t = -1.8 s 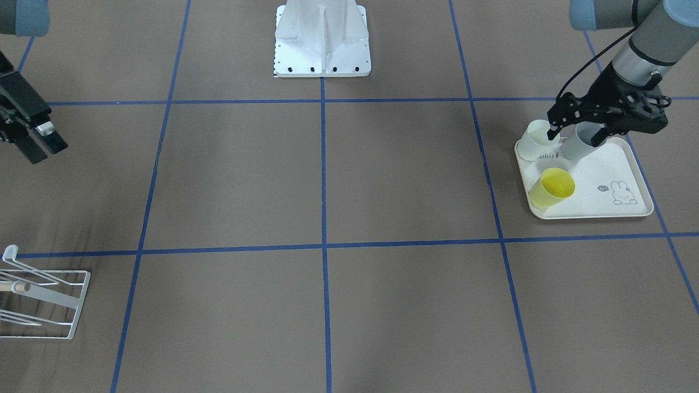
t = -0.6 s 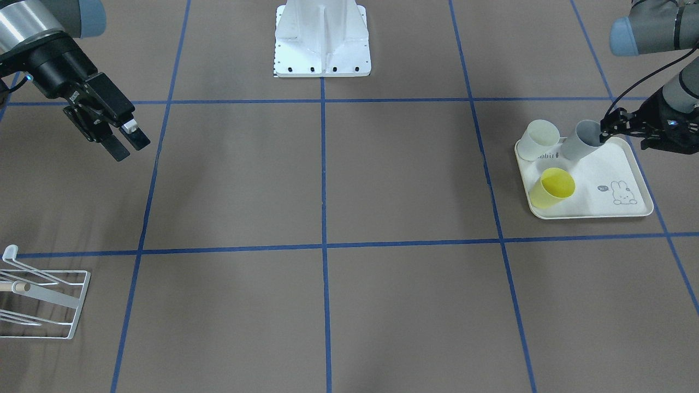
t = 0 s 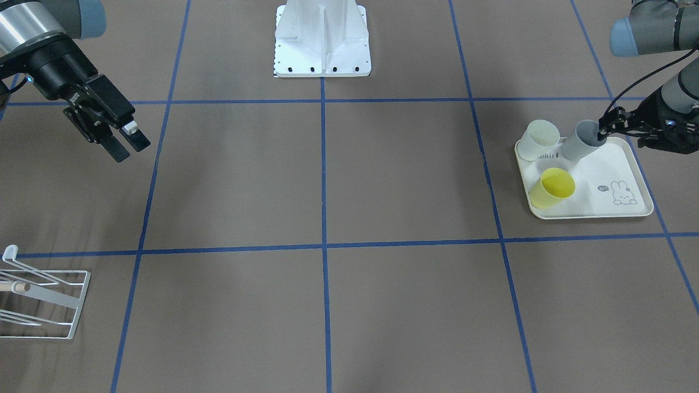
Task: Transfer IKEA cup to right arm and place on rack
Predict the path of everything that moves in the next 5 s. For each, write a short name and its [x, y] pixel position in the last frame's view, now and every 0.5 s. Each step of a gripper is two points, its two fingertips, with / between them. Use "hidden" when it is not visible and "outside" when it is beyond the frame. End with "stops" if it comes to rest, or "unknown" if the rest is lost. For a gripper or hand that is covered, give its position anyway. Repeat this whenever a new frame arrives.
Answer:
grey-blue cup: [581, 142] [581, 142] [581, 142] [581, 142] [591, 147] [618, 157] [644, 167] [606, 179] [515, 192] [425, 204] [375, 170]
robot's left gripper: [638, 145]/[600, 138] [637, 145]/[600, 138] [629, 144]/[593, 137] [617, 143]/[591, 138] [602, 140]/[601, 140] [628, 129]/[627, 129] [675, 143]/[674, 143] [645, 174]/[644, 175] [535, 196]/[534, 197] [438, 190]/[438, 190] [376, 156]/[376, 156]
robot's right gripper: [146, 149]/[126, 160] [146, 150]/[126, 160] [146, 151]/[126, 161] [145, 151]/[126, 161] [145, 151]/[126, 162] [146, 150]/[127, 160] [146, 150]/[126, 161] [146, 150]/[127, 160] [150, 146]/[134, 156] [154, 131]/[146, 146] [167, 120]/[165, 135]

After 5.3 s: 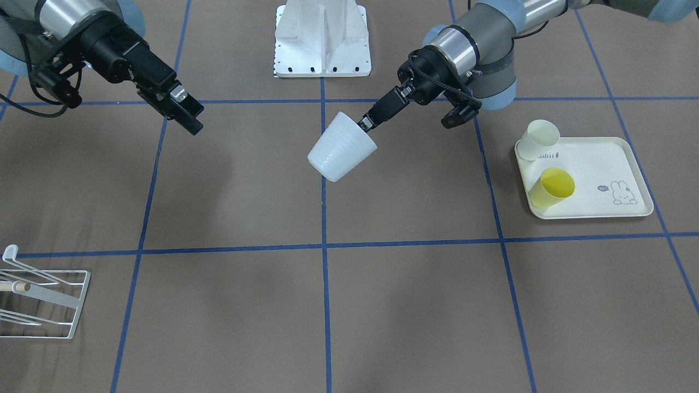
grey-blue cup: [342, 147] [326, 139] [311, 131] [298, 124] [289, 117] [280, 111] [274, 107] [273, 106] [272, 106] [265, 110] [252, 117]
robot's left gripper: [350, 138]/[350, 138] [340, 127]/[340, 127] [318, 121]/[318, 121] [301, 113]/[301, 113] [291, 107]/[291, 107] [282, 100]/[283, 100] [281, 99]/[281, 99] [280, 99]/[281, 99] [279, 98]/[280, 98] [279, 98]/[279, 98] [280, 100]/[285, 91]
robot's right gripper: [199, 115]/[198, 131] [241, 105]/[242, 124] [260, 110]/[260, 129] [266, 115]/[264, 133] [266, 117]/[264, 134] [266, 117]/[264, 134] [266, 117]/[264, 134] [266, 117]/[264, 135] [266, 119]/[264, 136] [268, 123]/[266, 137] [269, 125]/[267, 137]

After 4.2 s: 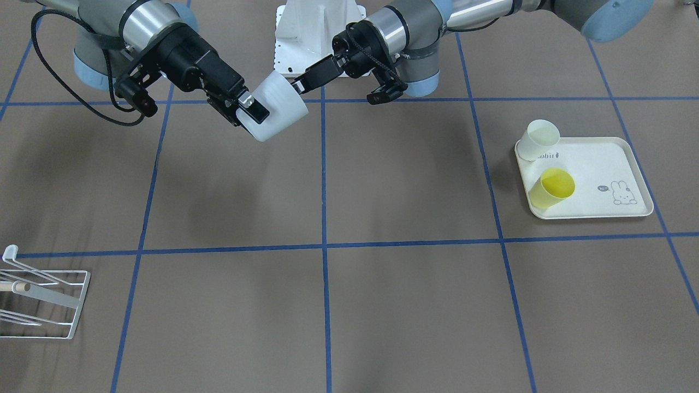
grey-blue cup: [272, 106] [260, 113] [247, 120] [235, 127] [162, 164] [84, 203] [15, 238] hidden hidden hidden hidden
robot's left gripper: [279, 98]/[279, 98] [278, 98]/[280, 96] [284, 99]/[290, 85] [285, 100]/[291, 86] [292, 115]/[287, 92] [301, 137]/[281, 114] [319, 155]/[288, 136] [346, 155]/[307, 141] [396, 153]/[351, 146] [424, 153]/[380, 149] [425, 153]/[381, 148]
robot's right gripper: [266, 119]/[264, 136] [270, 126]/[268, 138] [266, 125]/[265, 137] [230, 144]/[228, 158] [154, 190]/[143, 201] [49, 233]/[28, 236] outside outside outside outside outside

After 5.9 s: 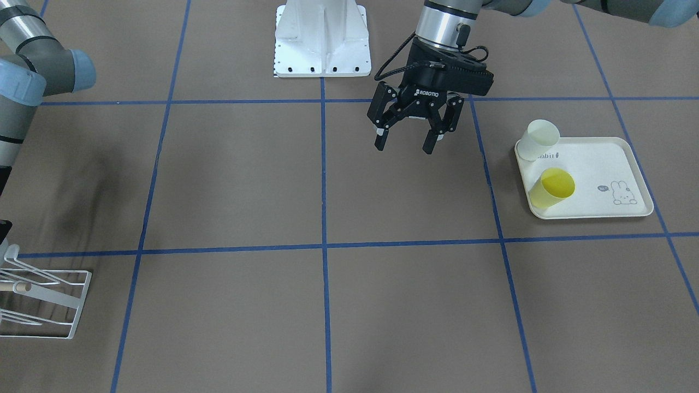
robot's left gripper: [425, 153]/[381, 149] [425, 153]/[381, 149] [424, 152]/[380, 148] [424, 152]/[380, 148] [424, 152]/[380, 148] [424, 152]/[380, 148] [424, 152]/[380, 148] [424, 152]/[380, 148] [451, 150]/[407, 147] [519, 146]/[470, 145] [573, 141]/[526, 136]
robot's right gripper: outside outside outside outside outside outside outside outside outside outside [49, 202]/[16, 203]

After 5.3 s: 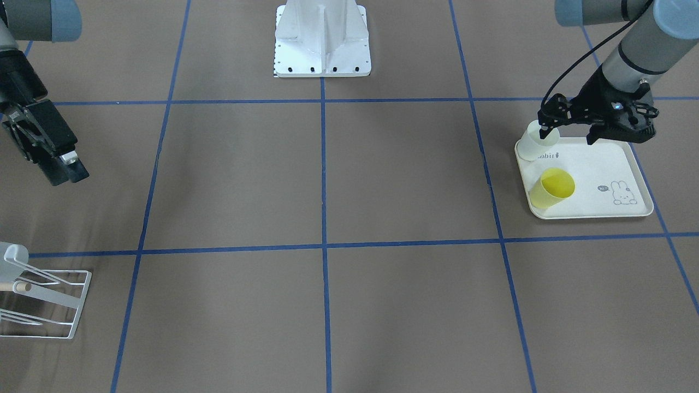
white cup: [537, 140] [537, 140] [537, 140] [537, 140] [537, 140] [537, 140] [537, 140] [537, 137] [537, 131] [537, 125] [528, 126]
robot's left gripper: [586, 141]/[543, 136] [597, 141]/[556, 137] [601, 142]/[562, 139] [592, 135]/[554, 132] [590, 126]/[557, 124] [580, 138]/[548, 136] [572, 142]/[543, 140] [566, 140]/[540, 138] [557, 138]/[536, 136] [551, 132]/[547, 132] [557, 105]/[556, 105]
robot's right gripper: [80, 181]/[60, 185] [111, 174]/[97, 176] [121, 175]/[107, 177] stops

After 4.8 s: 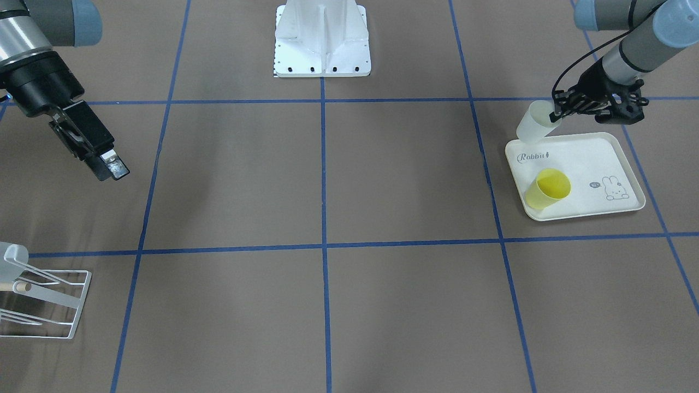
white cup: [537, 122] [518, 130] [497, 139] [428, 170] [384, 150] [343, 126] [340, 123] [339, 121] [337, 119] [325, 114] [313, 109]
robot's left gripper: [553, 119]/[552, 119] [550, 105]/[549, 105] [512, 131]/[512, 131] [442, 164]/[441, 164] [378, 142]/[378, 142] [349, 123]/[349, 123] [346, 115]/[346, 115] [350, 120]/[350, 119] [341, 118]/[341, 117] [326, 111]/[326, 110] [314, 107]/[314, 106]
robot's right gripper: [125, 177]/[109, 178] [127, 175]/[112, 178] [130, 174]/[116, 178] [131, 167]/[120, 174] [141, 152]/[136, 163] [180, 128]/[183, 143] [254, 107]/[254, 125] [273, 104]/[273, 122] [287, 107]/[285, 125] [289, 113]/[286, 130] [289, 113]/[286, 130]

